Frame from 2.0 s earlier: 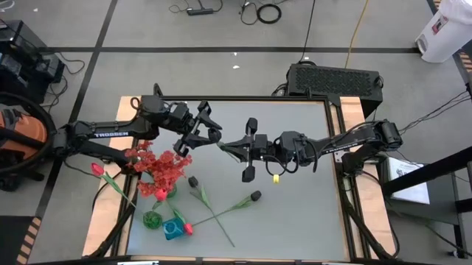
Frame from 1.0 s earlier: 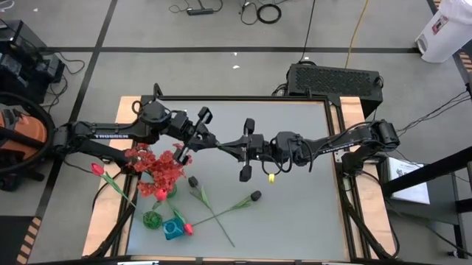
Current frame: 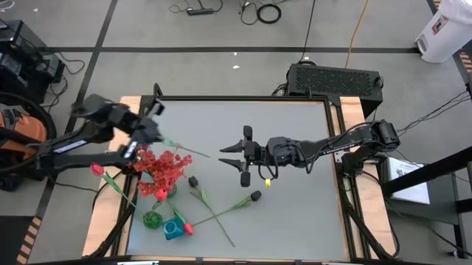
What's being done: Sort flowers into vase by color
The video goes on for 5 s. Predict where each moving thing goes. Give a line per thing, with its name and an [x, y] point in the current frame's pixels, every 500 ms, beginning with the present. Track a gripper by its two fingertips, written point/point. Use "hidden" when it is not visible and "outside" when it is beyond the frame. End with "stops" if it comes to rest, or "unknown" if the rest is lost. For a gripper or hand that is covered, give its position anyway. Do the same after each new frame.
black tulip: [174, 144] [165, 155] [156, 167] [147, 179] [135, 197] [141, 206] [144, 211] [141, 214] [144, 218] [147, 220] [149, 219]
robot's left gripper: [164, 139]/[164, 139] [128, 157]/[127, 158] [130, 158]/[129, 159] [134, 176]/[133, 176] [125, 196]/[124, 196] [132, 206]/[131, 206] [137, 211]/[137, 211] [128, 215]/[127, 215] [132, 220]/[131, 220] [138, 223]/[137, 223] [140, 223]/[139, 223]

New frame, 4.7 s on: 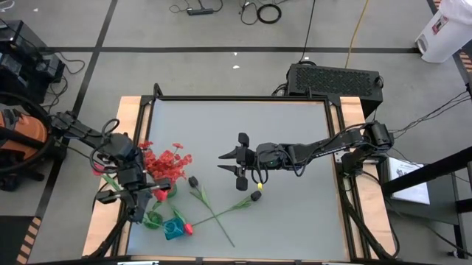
black tulip: [147, 220] [151, 219] [153, 217] [154, 218] [154, 217] [155, 214] [156, 212] [156, 211] [154, 207] stops
robot's left gripper: [138, 223]/[137, 223] [144, 222]/[143, 223] [149, 221]/[145, 222] [150, 221]/[140, 224] [154, 221]/[139, 225] [159, 210]/[146, 216] [154, 208]/[141, 214] [157, 206]/[145, 213] [157, 195]/[145, 203] [153, 198]/[141, 206] [149, 197]/[136, 205]
robot's right gripper: [218, 165]/[219, 158] [221, 184]/[219, 177] [226, 196]/[223, 189] stops

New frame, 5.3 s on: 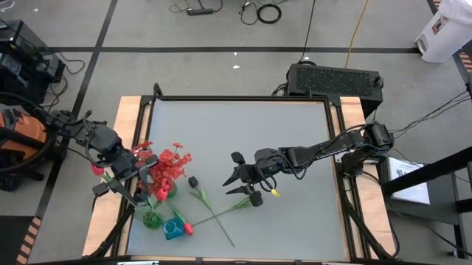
robot's left gripper: [149, 197]/[137, 205] [150, 197]/[137, 205] [150, 197]/[137, 205] [151, 198]/[139, 206] [157, 197]/[138, 209] [161, 194]/[134, 211] [163, 175]/[141, 197] [165, 155]/[153, 181] stops

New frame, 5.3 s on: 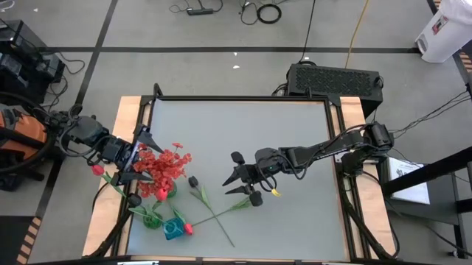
robot's right gripper: [225, 193]/[222, 186] [226, 193]/[224, 187] [234, 204]/[231, 198] [239, 211]/[236, 205] [243, 207]/[240, 201] [244, 208]/[242, 202] [244, 205]/[242, 199] [243, 204]/[242, 198] [244, 204]/[243, 198] stops

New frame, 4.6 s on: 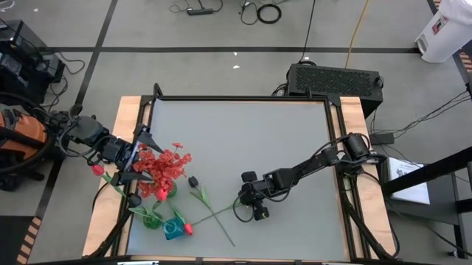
black tulip: [232, 207] [231, 205] [241, 192] [254, 177] [264, 162] [262, 154] [235, 148] [229, 146] stops
black tulip: [209, 206] [209, 206] [213, 193] [220, 180] [225, 173] stops
robot's right gripper: [244, 201]/[244, 200] [245, 201]/[245, 200] [247, 195]/[247, 195] [265, 177]/[265, 177] [283, 165]/[283, 165] [276, 160]/[276, 160] [255, 156]/[255, 156] [250, 155]/[250, 155] stops

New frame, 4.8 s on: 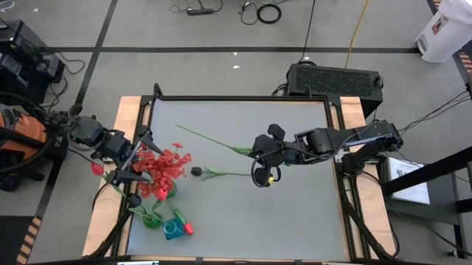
robot's left gripper: [166, 156]/[151, 182] [166, 157]/[151, 182] [170, 143]/[161, 169] [179, 136]/[177, 162] [185, 137]/[182, 164] [201, 127]/[198, 153] [222, 127]/[218, 149] [230, 131]/[226, 155] [231, 133]/[226, 157] [229, 135]/[225, 158] [230, 142]/[226, 161]

